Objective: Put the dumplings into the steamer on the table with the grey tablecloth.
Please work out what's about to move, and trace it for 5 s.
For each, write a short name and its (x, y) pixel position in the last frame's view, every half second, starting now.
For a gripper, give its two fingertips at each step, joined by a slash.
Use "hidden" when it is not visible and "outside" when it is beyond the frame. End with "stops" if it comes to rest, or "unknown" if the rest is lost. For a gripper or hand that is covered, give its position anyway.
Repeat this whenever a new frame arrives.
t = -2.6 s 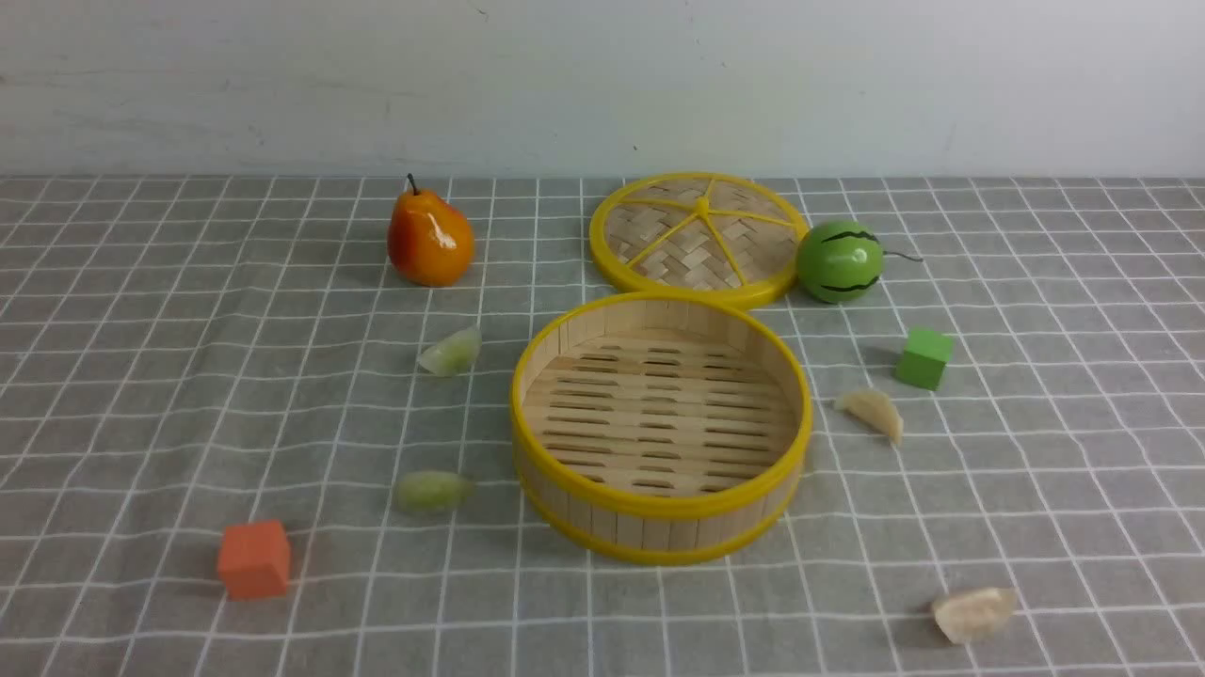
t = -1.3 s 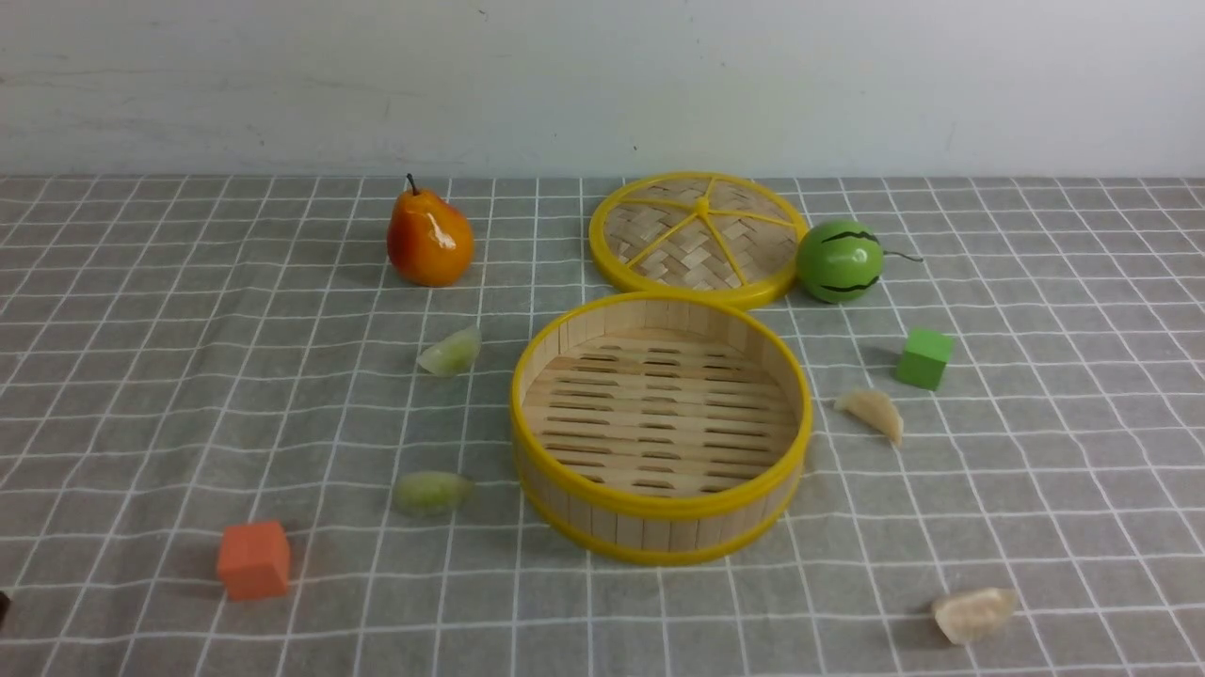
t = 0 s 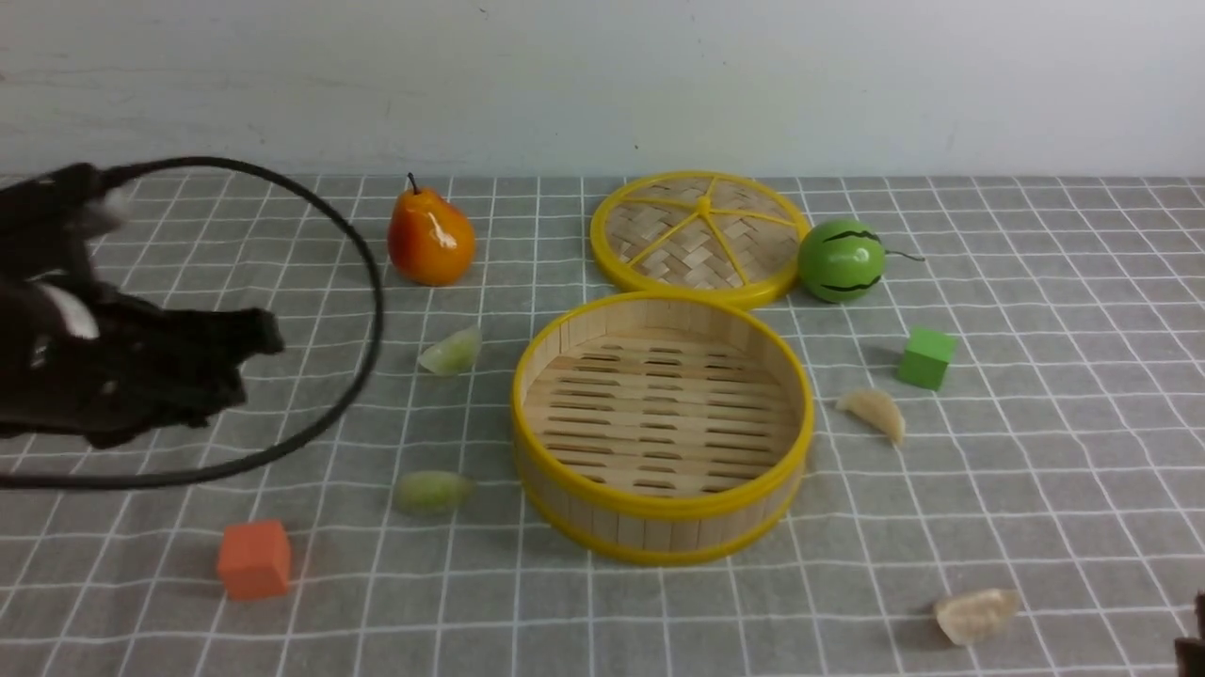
pale green dumpling: (450, 352) (450, 352) (450, 352) (448, 355) (510, 196) (584, 378) stops
pale green dumpling: (431, 491) (431, 491) (431, 491) (431, 491) (431, 491) (431, 491) (431, 491) (431, 491) (412, 494) (393, 497) (448, 488)
robot's left gripper: (205, 394)/(247, 380) (417, 336)/(454, 337) (435, 314)/(496, 321) (439, 360)/(468, 365) (524, 202)/(559, 198) (579, 382)/(613, 385) (540, 249)/(618, 255) (421, 450)/(481, 498) (419, 441)/(470, 494) (426, 499)/(452, 522) (570, 371)/(609, 368)
robot's right gripper: outside (1106, 629)/(1109, 627) (1084, 610)/(1087, 609) (1073, 619)/(1078, 617) (1068, 618)/(1075, 615) (1056, 624)/(1065, 622) (1040, 624)/(1050, 622) (1019, 631)/(1028, 629) (991, 650)/(1002, 647) (984, 650)/(998, 646) (981, 632)/(995, 628)

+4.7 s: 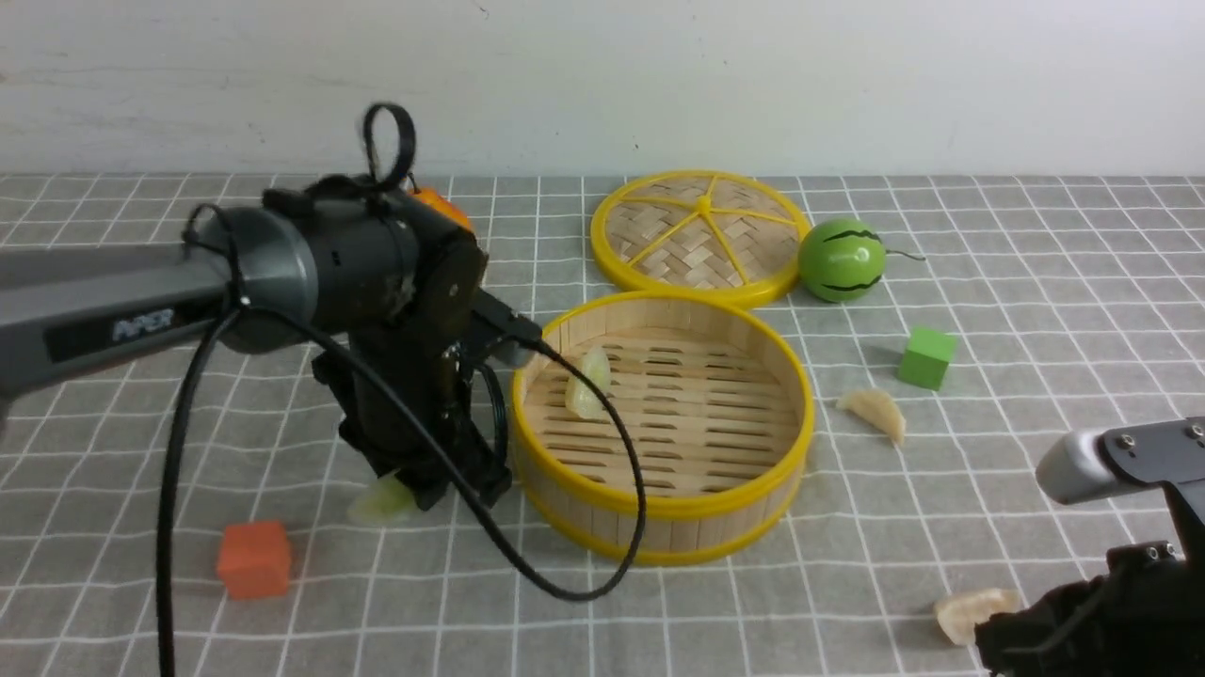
pale green dumpling: (386, 498) (489, 481) (591, 464) (612, 461) stops
cream dumpling: (872, 412) (872, 412) (872, 412) (872, 412) (879, 416) (889, 359) (804, 361) (715, 377) stops
robot's left gripper: (408, 471)/(439, 493) (601, 412)/(637, 405) (586, 421)/(669, 407) (471, 160)/(492, 160) outside outside outside outside outside outside outside
robot's right gripper: (982, 646)/(996, 643) (980, 630)/(995, 626) (966, 591)/(985, 584) (869, 414)/(926, 387) (859, 412)/(912, 390) (881, 379)/(905, 370) (714, 380)/(737, 375) (720, 327)/(788, 306) (944, 454)/(1039, 458) (911, 587)/(998, 612) (919, 600)/(962, 602)

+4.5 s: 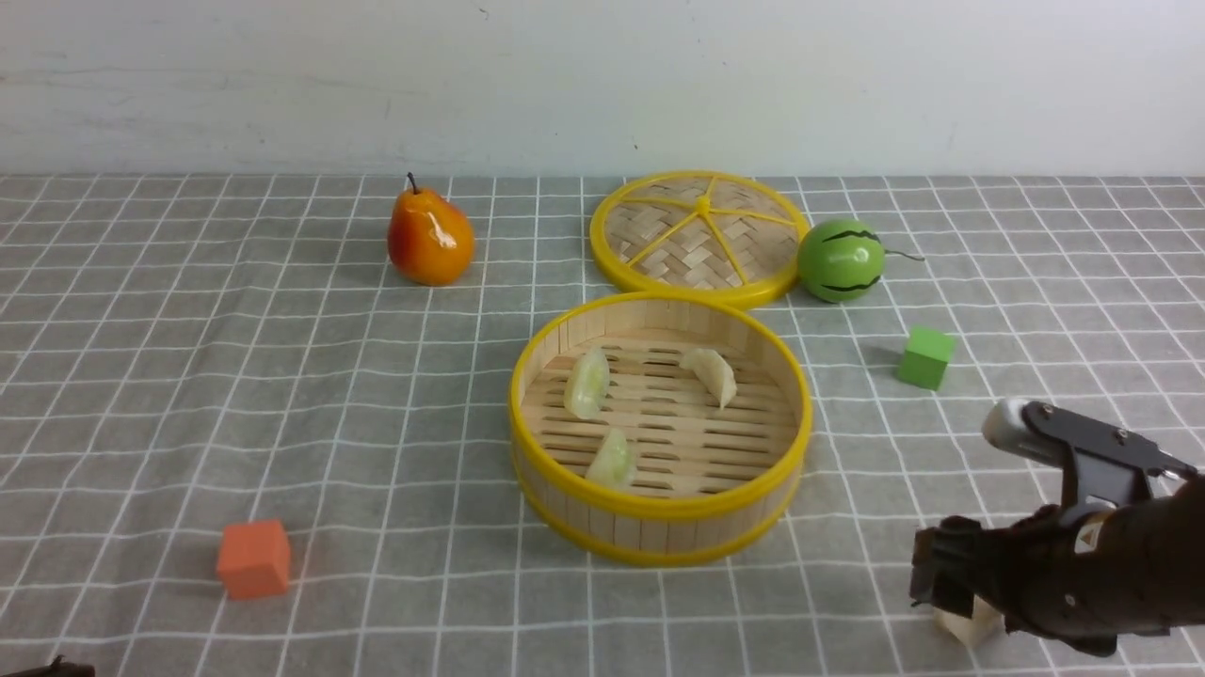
cream dumpling: (973, 613) (956, 615) (890, 557) (823, 500) (757, 442) stops
robot's right gripper: (911, 587)/(998, 612) (919, 600)/(962, 602) (839, 384)/(881, 377) (713, 435)/(751, 424) (770, 267)/(822, 251) (1181, 178)/(1181, 178) (1044, 663)/(1044, 662) outside outside stops

